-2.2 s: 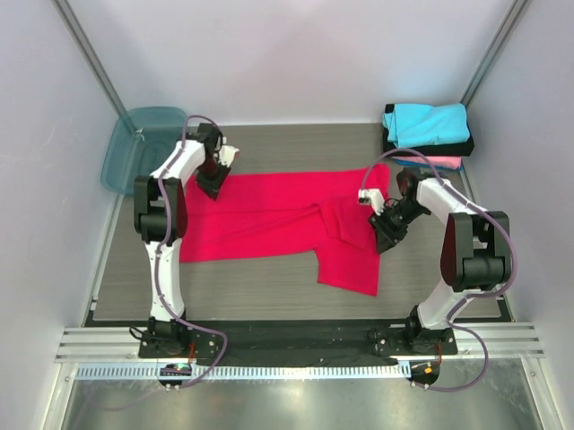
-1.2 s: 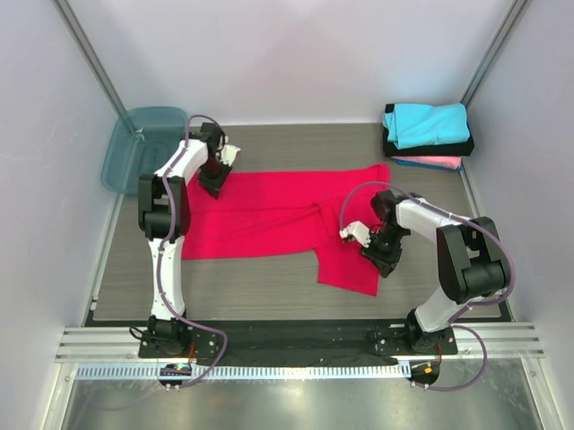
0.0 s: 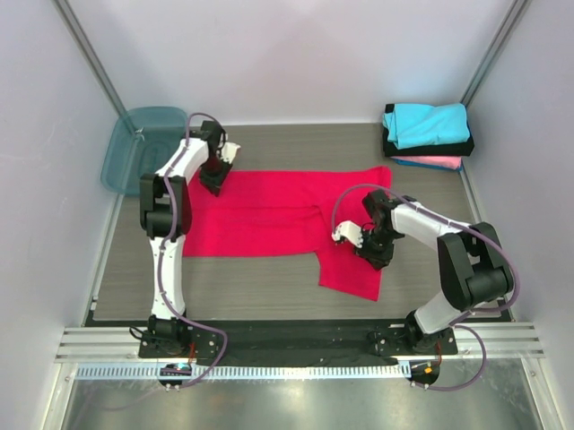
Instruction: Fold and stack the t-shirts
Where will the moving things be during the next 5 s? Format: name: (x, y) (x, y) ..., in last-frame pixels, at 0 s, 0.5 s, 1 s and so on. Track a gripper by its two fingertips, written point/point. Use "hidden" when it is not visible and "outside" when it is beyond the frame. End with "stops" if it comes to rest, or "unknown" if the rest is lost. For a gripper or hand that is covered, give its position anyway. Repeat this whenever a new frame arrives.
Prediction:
robot's left gripper: (215, 194)/(218, 195) (217, 191)/(221, 193) (273, 179)/(279, 179) (308, 220)/(314, 218) (329, 229)/(333, 227) (330, 234)/(334, 232) (330, 236)/(332, 235) (330, 238)/(330, 238) (323, 232)/(323, 232) (317, 234)/(317, 234) (298, 223)/(302, 223)
robot's right gripper: (376, 269)/(377, 265) (377, 269)/(378, 265) (358, 225)/(360, 221) (356, 234)/(357, 231) (357, 239)/(358, 237) (355, 238)/(357, 236) (355, 238)/(357, 236) (355, 238)/(357, 236) (355, 238)/(357, 236) (355, 238)/(357, 236) (361, 235)/(364, 231)

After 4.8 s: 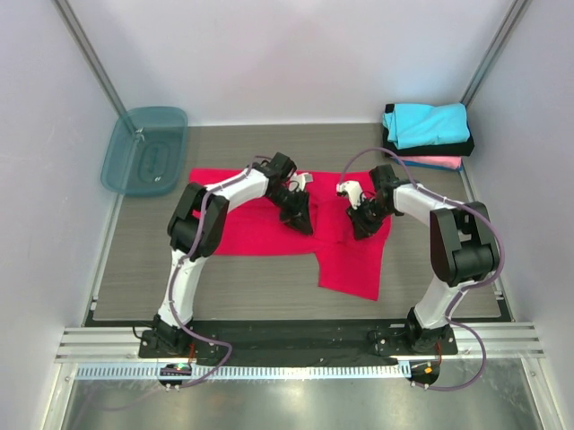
robot's left gripper: (309, 234)/(312, 233) (268, 195)/(279, 198) (239, 202)/(251, 205) (235, 203)/(248, 206) (232, 203)/(245, 206) (191, 220)/(206, 219) (181, 245)/(193, 244) (177, 253)/(187, 252) (179, 257)/(187, 256) (184, 256)/(184, 256) (181, 248)/(181, 248)
robot's right gripper: (356, 238)/(357, 235) (375, 270)/(380, 243) (385, 309)/(377, 285) (379, 303)/(373, 285) (374, 302)/(369, 291) (375, 287)/(375, 287) (378, 276)/(378, 275) (377, 275)/(377, 275) (376, 274)/(376, 274) (380, 270)/(380, 270) (380, 242)/(380, 241)

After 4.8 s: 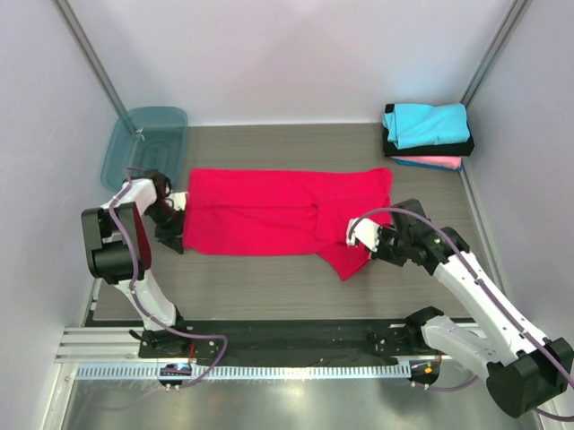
red t-shirt: (291, 216) (289, 212) (288, 205) (287, 199) stops
robot's left gripper: (183, 252)/(183, 252) (179, 237)/(179, 237) (184, 216)/(184, 216) (185, 204)/(185, 204) (184, 203)/(184, 203) (183, 201)/(184, 201) (191, 190)/(193, 190) (201, 210)/(202, 210) stops
robot's right gripper: (381, 252)/(381, 252) (376, 224)/(377, 224) (376, 185)/(376, 185) (374, 172)/(375, 172) (372, 166)/(372, 166) (368, 166)/(369, 165) (367, 167)/(375, 159) (358, 200)/(363, 192) (350, 210)/(355, 203) (348, 202)/(348, 202) (331, 175)/(334, 171)

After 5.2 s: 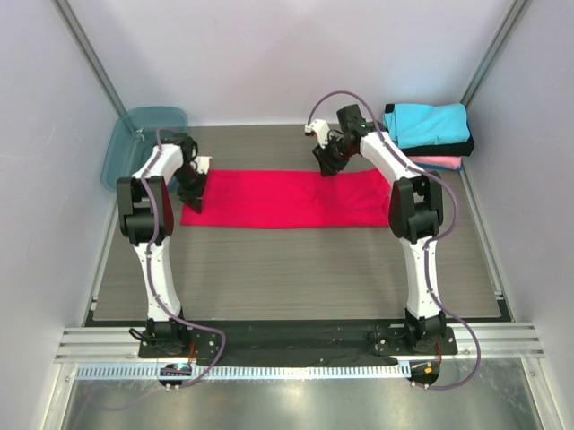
red t-shirt: (287, 199) (287, 199) (287, 199) (287, 199) (286, 199) (278, 215) (277, 221) (277, 221) (273, 220) (279, 225) (282, 223)
robot's left gripper: (200, 212)/(201, 212) (188, 204)/(196, 208) (183, 213)/(188, 218) (188, 223)/(193, 227) (188, 224)/(188, 224) (186, 260)/(186, 260) (191, 275)/(191, 275) (196, 277)/(196, 277) (242, 286)/(242, 286) (289, 307)/(289, 307) (320, 292)/(320, 298)
robot's right gripper: (322, 175)/(326, 169) (333, 179)/(339, 173) (338, 186)/(343, 180) (339, 186)/(344, 179) (339, 189)/(345, 182) (357, 185)/(365, 179) (363, 195)/(373, 189) (361, 187)/(362, 186) (331, 161)/(332, 160) (306, 144)/(308, 142) (298, 135)/(310, 125)

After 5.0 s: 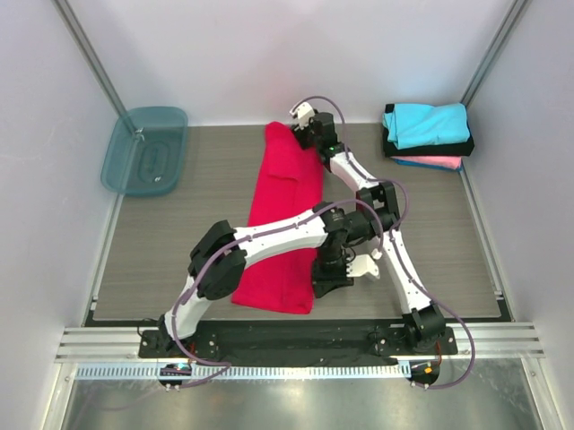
red t-shirt: (282, 223) (283, 222) (283, 222) (286, 217) (292, 217) (292, 217) (292, 217) (292, 217) (292, 217) (291, 209) (291, 189)
robot's left gripper: (320, 291)/(320, 298) (277, 218)/(280, 222) (267, 258)/(269, 258) (275, 265)/(276, 266) (284, 266)/(285, 266) (241, 224)/(255, 224) (233, 285)/(246, 278) (248, 285)/(256, 278) (256, 292)/(259, 290) (254, 271)/(254, 271) (255, 229)/(255, 229)
robot's right gripper: (298, 135)/(310, 125) (324, 101)/(342, 93) (312, 170)/(323, 167) (315, 164)/(315, 164) (315, 161)/(320, 160) (337, 187)/(349, 187) (336, 276)/(346, 281) (322, 289)/(332, 293) (323, 292)/(331, 296) (330, 282)/(330, 282) (325, 225)/(325, 225)

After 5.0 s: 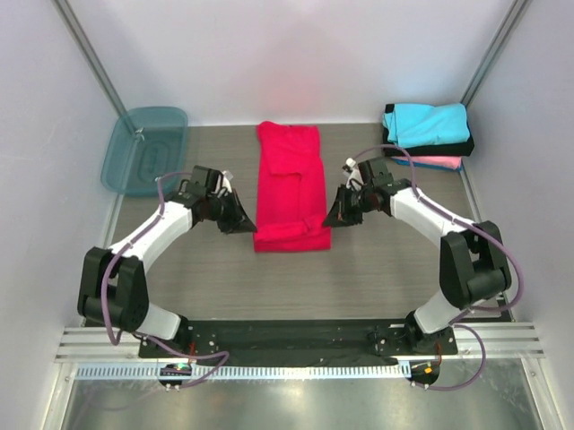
red t-shirt: (291, 189) (291, 184) (291, 179) (291, 179) (291, 179) (291, 179) (291, 179) (291, 178) (290, 186) (285, 184) (285, 179)
robot's left gripper: (255, 229)/(255, 229) (259, 197)/(259, 197) (259, 183)/(260, 183) (232, 195)/(241, 189) (240, 233)/(253, 222) (260, 230)/(268, 222) (263, 229)/(265, 227) (261, 219)/(261, 219) (261, 224)/(261, 224) (251, 216)/(251, 216) (254, 173)/(254, 173)
robot's right gripper: (325, 225)/(325, 225) (320, 197)/(320, 198) (317, 183)/(318, 183) (335, 181)/(344, 185) (330, 226)/(338, 236) (321, 223)/(329, 233) (321, 221)/(325, 227) (325, 218)/(326, 218) (329, 214)/(330, 214) (322, 202)/(322, 202) (315, 170)/(315, 170)

